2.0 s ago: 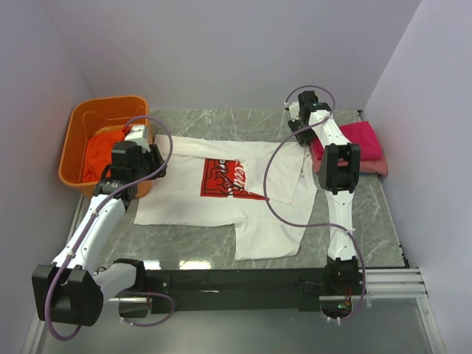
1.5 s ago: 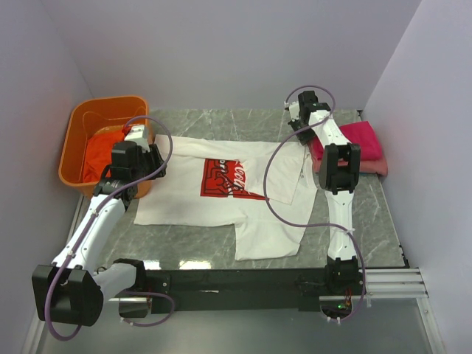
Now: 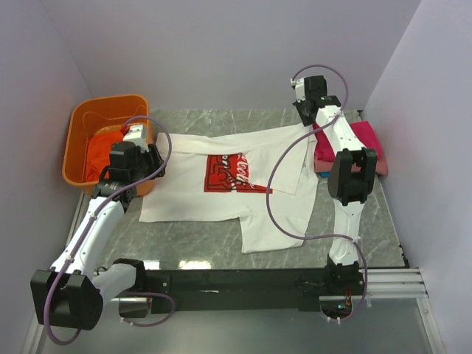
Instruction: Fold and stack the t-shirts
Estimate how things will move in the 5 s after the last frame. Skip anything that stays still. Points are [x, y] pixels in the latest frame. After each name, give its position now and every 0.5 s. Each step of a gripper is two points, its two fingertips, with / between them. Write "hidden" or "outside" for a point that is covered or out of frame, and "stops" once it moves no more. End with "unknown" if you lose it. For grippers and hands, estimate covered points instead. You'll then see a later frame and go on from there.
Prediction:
white t-shirt with red print: [237, 182] [243, 176] [244, 174] [245, 174] [246, 173] stops
robot's left gripper: [153, 166]/[165, 164] [153, 166]/[165, 164] [167, 165]/[177, 165] [164, 167]/[170, 166] [147, 169]/[153, 168] [151, 168]/[160, 166] [156, 166]/[167, 165] [158, 168]/[170, 167] stops
robot's right gripper: [309, 121]/[309, 121] [315, 112]/[315, 112] [315, 110]/[315, 110] [314, 110]/[314, 110] [315, 110]/[315, 110] [316, 106]/[316, 106] [314, 105]/[314, 105] [313, 107]/[313, 107] [310, 111]/[320, 105] [313, 121]/[322, 119] [312, 126]/[319, 125]

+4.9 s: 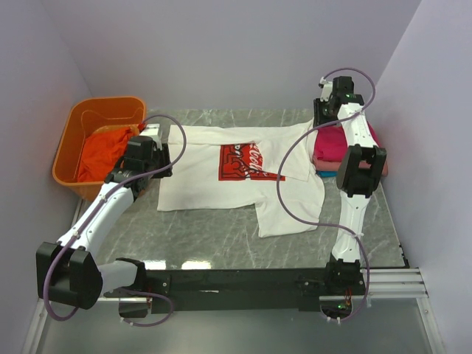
robot's right gripper: [313, 126]/[320, 125] [311, 128]/[318, 127] [312, 129]/[317, 128] [313, 131]/[316, 131] [315, 130]/[315, 130] [315, 128]/[315, 128] [314, 125]/[322, 125] [315, 130]/[316, 130] [315, 122]/[316, 122] [318, 120]/[318, 120] [320, 119]/[320, 119]

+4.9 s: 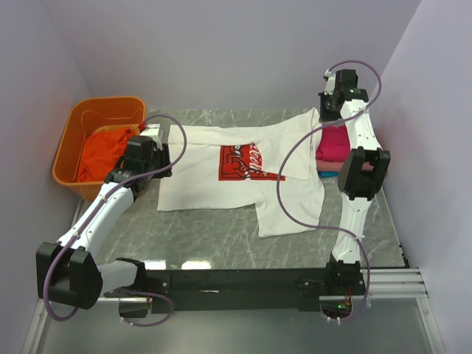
white t-shirt with red print: [249, 170] [251, 169] [255, 167] [256, 167] [255, 168] [255, 168] [255, 168] [255, 168] [252, 170] [240, 179] [237, 181]
robot's left gripper: [160, 167]/[171, 167] [160, 167]/[171, 167] [160, 167]/[171, 167] [160, 167]/[171, 167] [160, 166]/[172, 165] [169, 172]/[179, 171] [173, 220]/[183, 212] [167, 213]/[174, 202] [165, 207]/[165, 207] [151, 220]/[151, 220] [149, 227]/[149, 227]
robot's right gripper: [320, 119]/[321, 119] [320, 112]/[320, 112] [325, 109]/[326, 109] [321, 117]/[330, 116] [326, 152]/[335, 150] [318, 179]/[327, 178] [315, 179]/[323, 176] [312, 182]/[320, 179] [313, 184]/[320, 180] [313, 188]/[320, 184] [315, 207]/[319, 196]

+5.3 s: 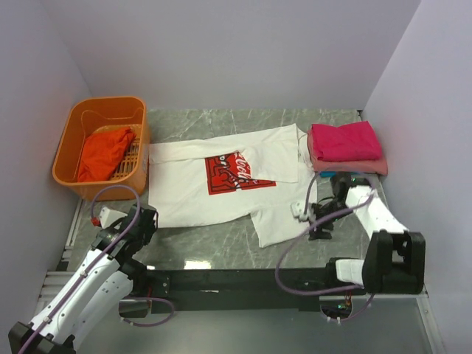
white t-shirt with red print: [237, 181] [237, 181] [235, 180] [233, 179] [231, 178] stops
robot's left gripper: [151, 226]/[151, 226] [152, 226]/[152, 226] [153, 221]/[153, 221] [158, 213]/[158, 213] [159, 213]/[159, 213] stops
robot's right gripper: [309, 239]/[303, 221] [301, 231]/[300, 227] [282, 175]/[282, 165] [292, 172]/[298, 161] [289, 205]/[295, 197] [275, 197]/[275, 197] [247, 191]/[252, 181] [281, 194]/[281, 183] [280, 190]/[276, 177] [279, 192]/[275, 179] [278, 194]/[274, 184]

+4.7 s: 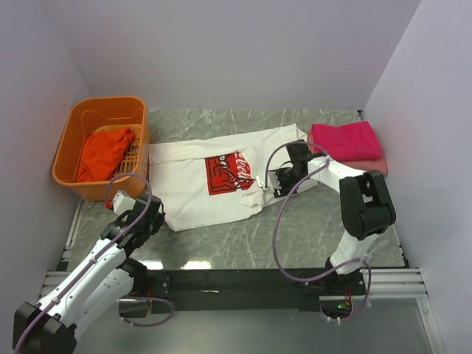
white t-shirt with red print: [229, 176] [229, 176] [229, 176] [229, 176] [229, 176] [229, 176] [229, 176] [232, 178] [233, 178] [235, 175] [236, 169]
robot's left gripper: [161, 216]/[161, 216] [161, 216]/[161, 216] [161, 216]/[161, 216] [161, 216]/[161, 216] [161, 216]/[161, 216] [161, 216]/[161, 216] [161, 216]/[161, 216] [159, 213]/[159, 213] [158, 211]/[158, 211] [153, 196]/[153, 196] [148, 186]/[148, 186]
robot's right gripper: [279, 194]/[275, 181] [277, 194]/[274, 185] [276, 191]/[275, 188] [276, 187]/[275, 185] [276, 186]/[275, 183] [277, 180]/[277, 180] [296, 172]/[296, 172] [315, 187]/[315, 187] [314, 188]/[314, 188] [312, 172]/[312, 172] [314, 156]/[314, 156]

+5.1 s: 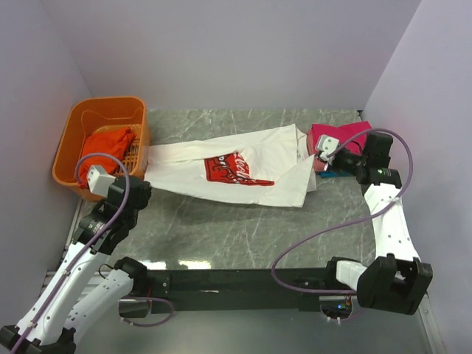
robot's left gripper: [146, 183]/[146, 183] [143, 181]/[143, 181] [144, 190]/[144, 190] [151, 208]/[151, 208] [150, 208]/[150, 208] [148, 198]/[148, 198] [147, 192]/[147, 192] [147, 191]/[147, 191] [147, 190]/[147, 190] stops
robot's right gripper: [315, 154]/[315, 154] [321, 149]/[321, 149] [321, 155]/[321, 155] [316, 157]/[316, 157] [311, 145]/[311, 145] [309, 137]/[309, 137] [304, 131]/[304, 131] [296, 126]/[296, 126] [295, 122]/[295, 122] [291, 119]/[291, 119] [288, 117]/[288, 117]

